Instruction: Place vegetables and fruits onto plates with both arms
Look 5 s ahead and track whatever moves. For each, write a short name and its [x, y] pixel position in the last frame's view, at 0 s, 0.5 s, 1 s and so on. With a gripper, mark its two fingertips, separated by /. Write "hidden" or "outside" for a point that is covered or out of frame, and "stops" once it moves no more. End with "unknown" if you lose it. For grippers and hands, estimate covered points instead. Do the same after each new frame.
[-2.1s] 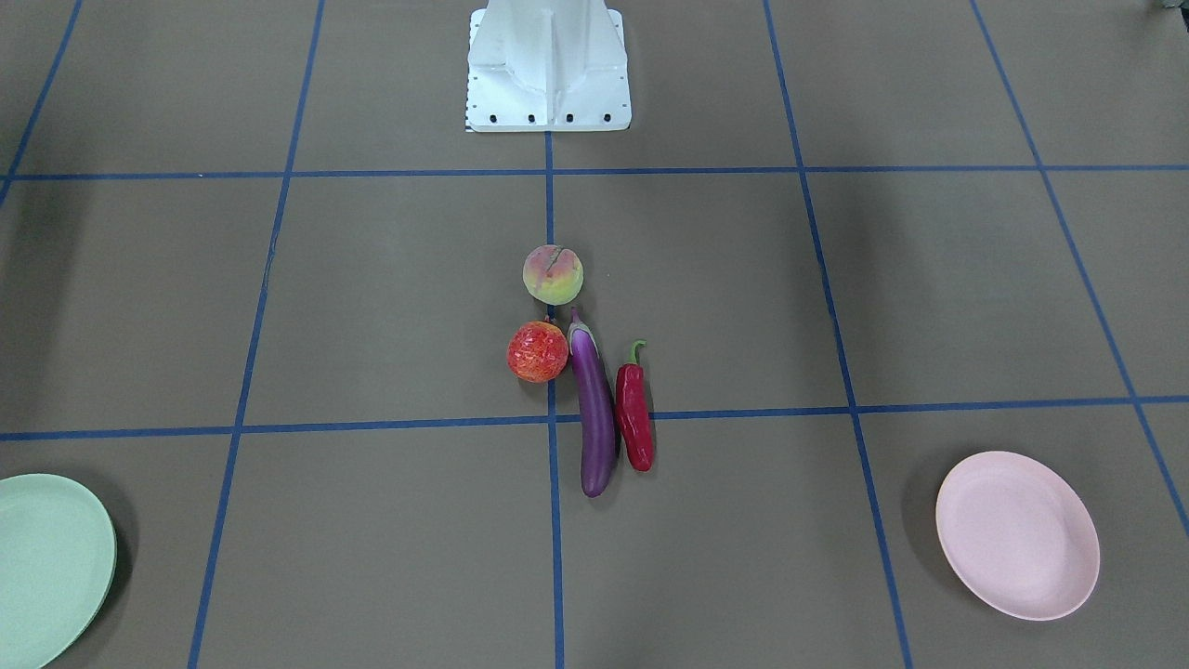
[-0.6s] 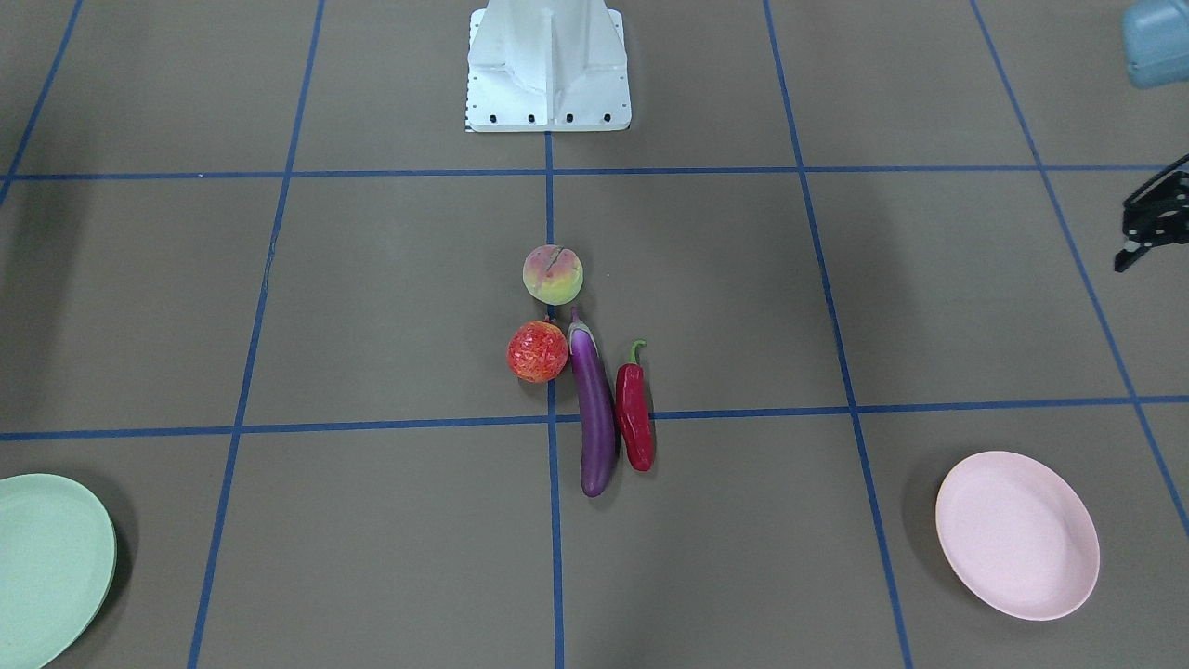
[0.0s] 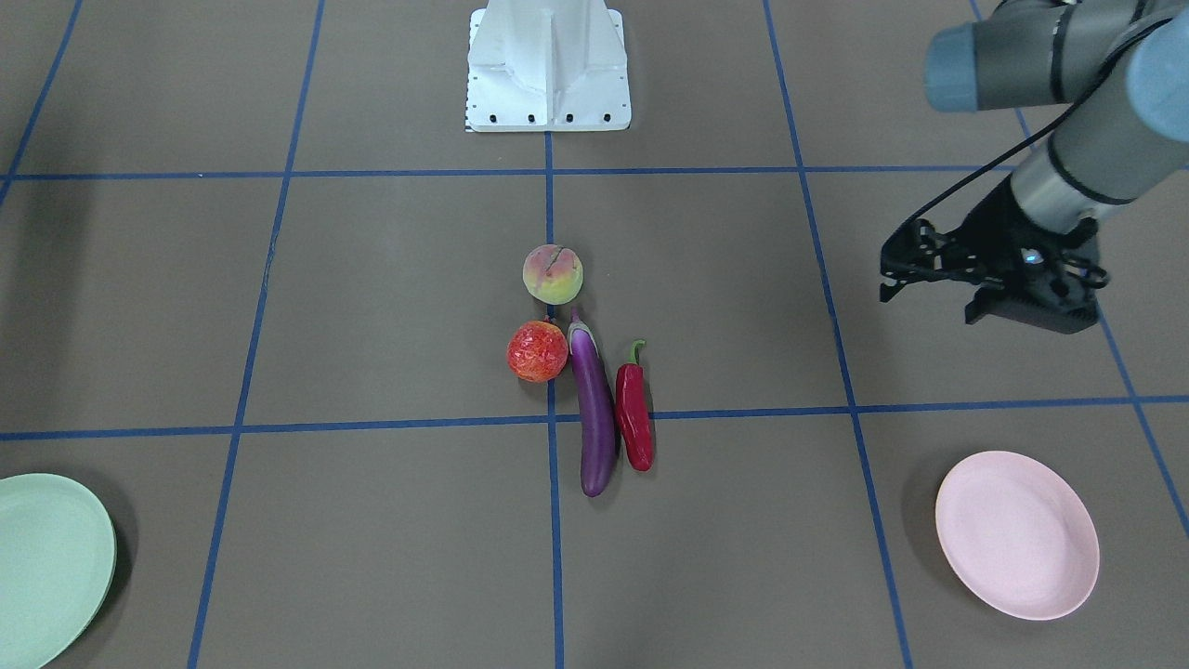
red chili pepper: [635, 411] [635, 411] [635, 411] [637, 411] [639, 412] [641, 412] [657, 430] [759, 480] [911, 544] [1051, 574] [1075, 577]
robot's left gripper: [969, 318]/[891, 297] [813, 369]/[739, 359] [699, 398]/[630, 392] [672, 413]/[618, 409] [665, 416]/[615, 411] [653, 410]/[611, 406] [646, 410]/[622, 408] [721, 460]/[696, 459] [891, 527]/[865, 528] [1034, 560]/[1006, 561] [1104, 564]/[1075, 565]
robot's right gripper: outside outside outside outside outside outside outside [94, 302]/[14, 313] [270, 323]/[189, 325] [422, 349]/[343, 343] [512, 367]/[436, 359]

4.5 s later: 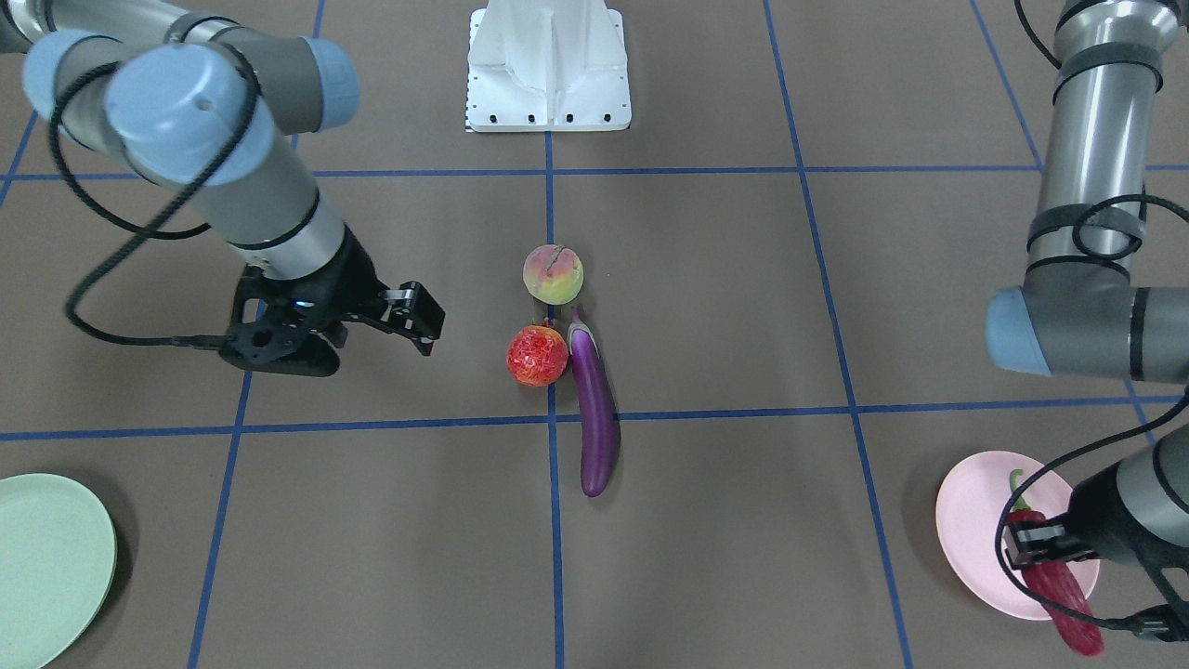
red chili pepper: [1053, 574] [1076, 577] [1098, 579] [1085, 580] [1062, 579] [1043, 576] [1031, 574] stops
red pomegranate: [537, 355] [537, 355] [537, 355] [537, 355] [537, 355] [537, 355] [536, 359] [532, 370] [475, 399] [362, 448] [260, 489]
robot's left gripper: [1036, 560]/[1008, 561] [1104, 564]/[1076, 565] [1094, 563]/[1065, 563] [1095, 563]/[1066, 563] [1120, 564]/[1050, 563] [1130, 565]/[1044, 564] [1128, 566]/[1042, 565] [1108, 566]/[1023, 567] [961, 537]/[885, 536] [746, 483]/[674, 485] [655, 457]/[584, 459]
robot's right gripper: [424, 350]/[345, 343] [514, 367]/[438, 360] [546, 369]/[474, 362] [556, 363]/[486, 358] [563, 360]/[495, 356] [566, 353]/[499, 350] [563, 352]/[508, 349] [563, 363]/[509, 359] [526, 387]/[465, 377] [427, 434]/[360, 419] [293, 482]/[219, 471]

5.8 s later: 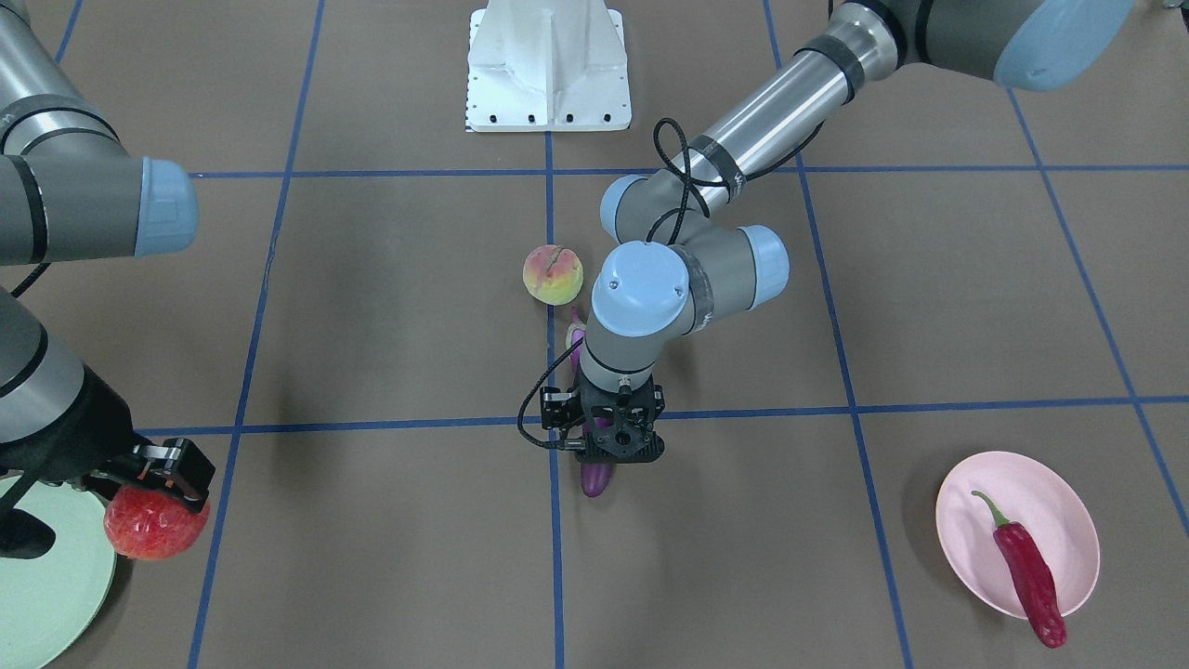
red pomegranate: [156, 515] [93, 542] [31, 569] [24, 571] [36, 564] stops
purple eggplant: [594, 407] [609, 425] [624, 443] [713, 477] [828, 517] [903, 529] [971, 537] [1020, 541] [1005, 533] [990, 526] [995, 528]
robot's left gripper: [616, 436]/[558, 437] [598, 437]/[570, 438] [628, 464]/[599, 465] [718, 505]/[685, 506] [846, 552]/[809, 551] [969, 578]/[932, 576] [1040, 582]/[1004, 581] [1043, 574]/[1008, 572] [1009, 560]/[976, 558] [1026, 561]/[977, 557] [1063, 570]/[977, 564]
robot's right gripper: [196, 504]/[124, 498] [151, 513]/[78, 510] [63, 549]/outside [37, 562]/outside [77, 547]/outside [128, 506]/[43, 507] [228, 443]/[145, 438] [341, 383]/[264, 376] [393, 350]/[319, 344] [432, 326]/[360, 320] [509, 283]/[440, 280]

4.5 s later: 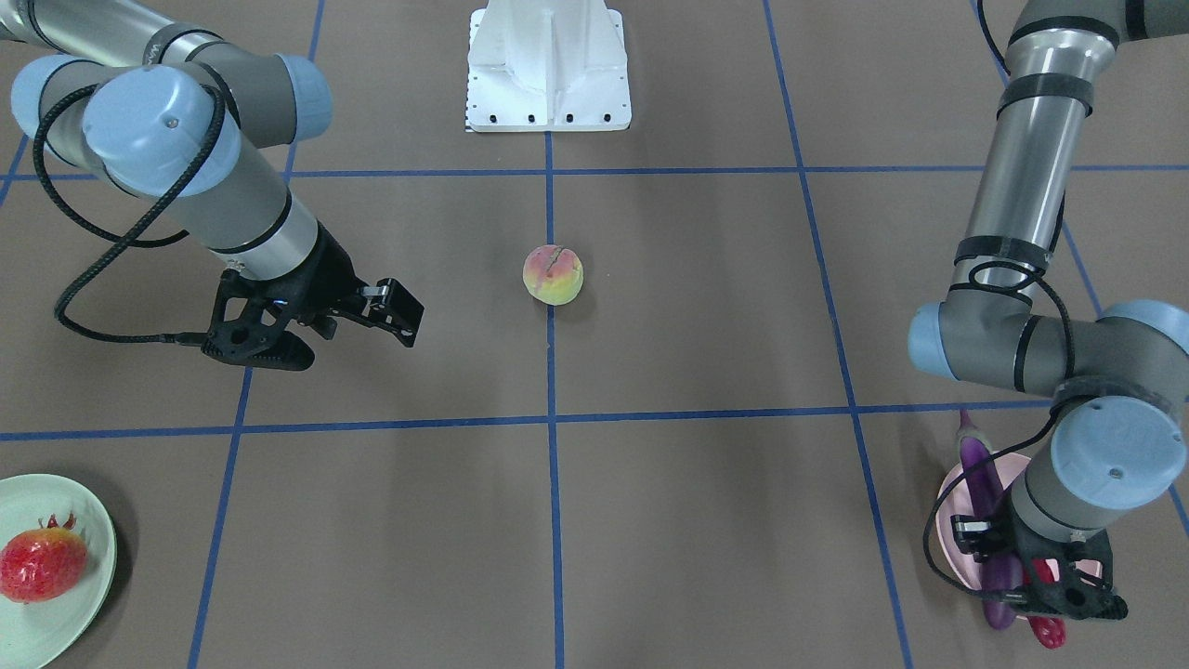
yellow-pink peach: [552, 275] [552, 275] [552, 275] [552, 275] [552, 275] [552, 275] [552, 275] [553, 274] [554, 273] [559, 272] [475, 308]
robot's left gripper: [1027, 561]/[976, 557] [1063, 570]/[977, 564] [1072, 574]/[985, 567] [1073, 576]/[985, 569] [1074, 575]/[987, 569] [1074, 575]/[987, 569] [1073, 575]/[986, 569] [1074, 576]/[986, 569] [1092, 549]/[1004, 542] [1156, 455]/[1065, 443] outside/[1134, 351]
robot's right gripper: [433, 326]/[361, 319] [511, 282]/[441, 279] [564, 267]/[496, 263] [585, 270]/[518, 264] [588, 273]/[523, 266] [582, 279]/[519, 271] [582, 281]/[519, 273] [584, 278]/[524, 271] [583, 278]/[530, 272] [589, 276]/[534, 271] [572, 284]/[511, 278]

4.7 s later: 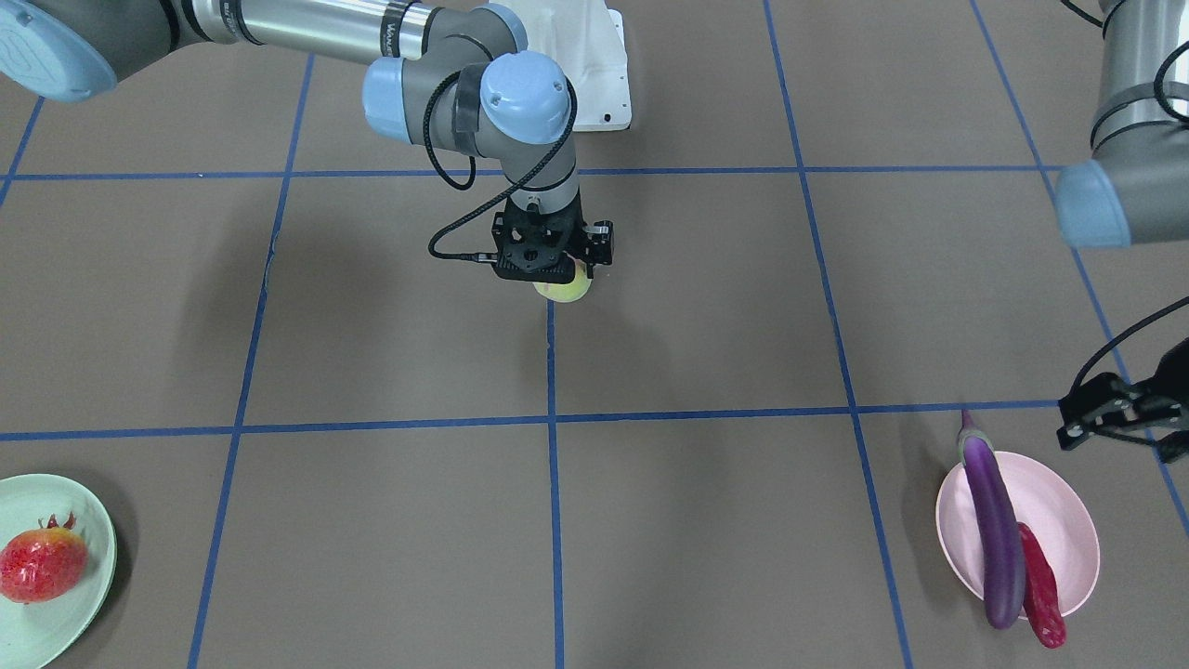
yellow-pink peach: [561, 271] [420, 332] [279, 393] [190, 431] hidden hidden hidden hidden hidden hidden hidden
robot's left gripper: [1187, 419]/[1096, 403] outside/[1147, 327] outside/[1176, 299] outside outside stops
robot's right gripper: [587, 276]/[529, 271] [544, 299]/[481, 293] [377, 376]/[306, 373] [151, 452]/[69, 457] outside outside outside outside outside outside outside

